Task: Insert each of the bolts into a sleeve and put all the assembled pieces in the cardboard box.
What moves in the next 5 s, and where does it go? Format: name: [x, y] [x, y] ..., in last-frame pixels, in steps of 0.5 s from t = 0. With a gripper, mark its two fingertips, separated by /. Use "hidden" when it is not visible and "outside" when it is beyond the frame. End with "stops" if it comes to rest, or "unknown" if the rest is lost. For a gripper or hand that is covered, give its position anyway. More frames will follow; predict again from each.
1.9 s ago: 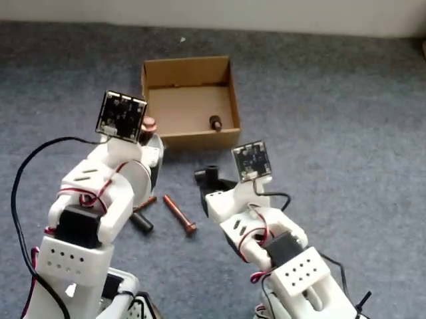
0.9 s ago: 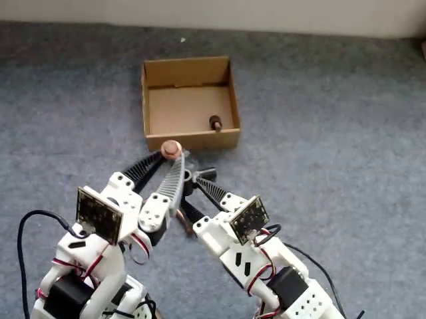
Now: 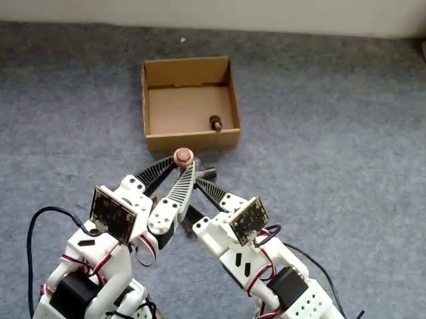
copper bolt: [184, 169] [187, 184] [210, 167] [194, 134] [178, 100] [191, 104] [196, 112] [199, 114] stops
black sleeve: [187, 183] [187, 183] [209, 167] [193, 133] [178, 99] [191, 103] [195, 110] [198, 113] stops
left gripper: [175, 157]/[193, 161] [158, 150]/[189, 159] [128, 153]/[141, 154] [112, 163]/[124, 164] [95, 174]/[106, 175] stops
right gripper: [180, 195]/[195, 179] [180, 195]/[195, 179] [198, 171]/[219, 163] [184, 139]/[202, 132] [170, 106]/[185, 101] [183, 104]/[200, 100] [195, 119]/[216, 114] [206, 155]/[225, 146] [199, 175]/[217, 161] [199, 186]/[216, 168] [196, 183]/[212, 167]

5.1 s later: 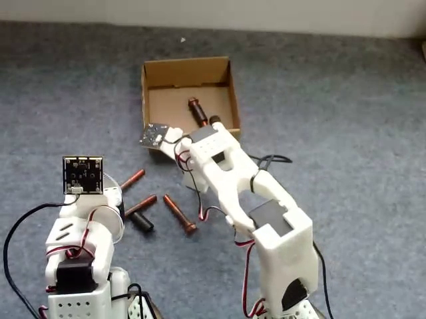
left gripper: [95, 174]/[106, 175] [95, 174]/[106, 175] [95, 174]/[106, 175] [95, 174]/[106, 175] [95, 174]/[106, 175] [95, 174]/[106, 175] [95, 174]/[106, 175] [94, 172]/[105, 173] [111, 169]/[124, 178] [147, 179]/[153, 196] [174, 196]/[172, 215]
right gripper: [196, 183]/[212, 166] [196, 182]/[213, 167] [198, 182]/[214, 169] [200, 182]/[214, 171] [201, 181]/[212, 171] [201, 181]/[212, 171] [205, 185]/[217, 177] [213, 181]/[226, 177] [257, 166]/[269, 167] [294, 157]/[305, 164] [310, 155]/[320, 164]

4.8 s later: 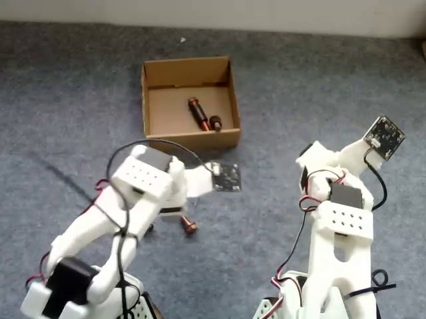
black sleeve: hidden hidden hidden hidden hidden [239, 161] [200, 185] [195, 184] [191, 184] stops
copper bolt: [180, 215] [180, 215] [182, 213] hidden hidden [165, 136] [156, 138] [163, 144] [171, 150] [178, 155] [184, 158]
left gripper: [170, 190]/[170, 209] [178, 204]/[175, 224] [184, 213]/[182, 223] [184, 201]/[183, 211] [164, 147]/[170, 156] [162, 129]/[173, 132] [146, 128]/[163, 131] [154, 134]/[172, 136] [162, 140]/[181, 142] [169, 145]/[189, 147] [175, 145]/[194, 148]
right gripper: [310, 155]/[320, 164] [310, 155]/[320, 164] [310, 155]/[320, 164] [310, 155]/[320, 164] [283, 153]/[295, 158] [230, 159]/[245, 157] [191, 184]/[207, 178] [187, 187]/[202, 177] [184, 190]/[197, 175] [181, 192]/[193, 175] [182, 194]/[196, 177]

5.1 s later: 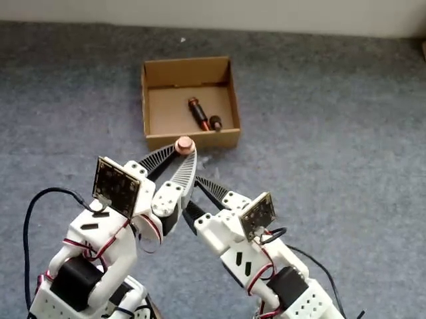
copper bolt: [199, 114] [199, 114] [199, 114] [199, 114] [199, 114] [199, 114] hidden [188, 119] [175, 125] [171, 129] [171, 129]
black sleeve: [198, 113] [198, 113] [198, 113] [198, 113] [198, 113] [198, 113] hidden [187, 118] [174, 124] [170, 128] [170, 128]
black sleeve: [190, 185] [193, 183] [195, 182] [198, 181] [201, 157] [201, 121] [201, 91] [205, 97] [205, 100] stops
copper bolt: [186, 158] [190, 166] [194, 173] [198, 181] [201, 157] [201, 121] [201, 91] [205, 96] stops
left gripper: [176, 145]/[195, 149] [153, 149]/[172, 151] [130, 152]/[148, 154] [106, 156]/[125, 156] [108, 169]/[121, 170] [106, 177]/[116, 178] [102, 177]/[113, 179] [93, 178]/[104, 178] [68, 180]/[79, 179] [39, 185]/[49, 181] [35, 189]/[45, 185]
right gripper: [182, 194]/[196, 177] [184, 189]/[200, 175] [186, 183]/[204, 173] [188, 178]/[208, 171] [189, 157]/[211, 148] [190, 120]/[211, 114] [192, 86]/[211, 84] [200, 96]/[220, 92] [188, 130]/[207, 124] [144, 185]/[160, 174] [116, 212]/[130, 197]

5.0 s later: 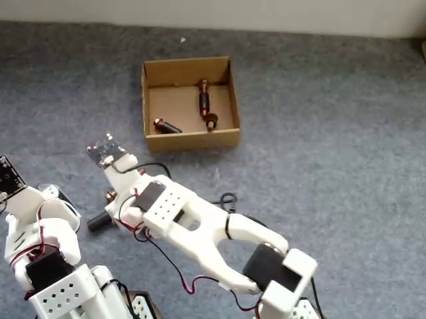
copper bolt: hidden hidden hidden [134, 209] [134, 209] [134, 209] [142, 208] stops
left gripper: [35, 189]/[45, 185] [20, 196]/[31, 191] [11, 200]/[21, 195] [3, 205]/[13, 200] [1, 207]/[11, 202] [1, 207]/[11, 202] [7, 203]/[17, 198] [37, 186]/[47, 182] [55, 181]/[66, 178] stops
right gripper: [116, 212]/[130, 197] [102, 225]/[115, 208] [99, 229]/[109, 210] [98, 231]/[106, 211] [95, 231]/[102, 211] [95, 228]/[101, 213] [117, 213]/[124, 202] [165, 188]/[176, 179] [206, 196]/[217, 188] [213, 213]/[225, 205] [211, 211]/[223, 203]

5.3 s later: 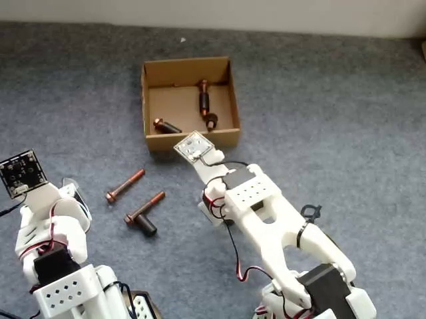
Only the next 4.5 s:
left gripper: [55, 181]/[66, 178] [61, 179]/[71, 177] [68, 176]/[80, 174] [77, 173]/[88, 172] [91, 178]/[103, 180] [103, 194]/[120, 208] [122, 196]/[141, 214] [114, 181]/[135, 197] [126, 184]/[148, 201] [136, 193]/[155, 213]
right gripper: [210, 209]/[222, 201] [213, 207]/[225, 200] [217, 204]/[230, 197] [222, 200]/[235, 194] [227, 195]/[240, 192] [255, 184]/[268, 184] [264, 180]/[277, 181] stops

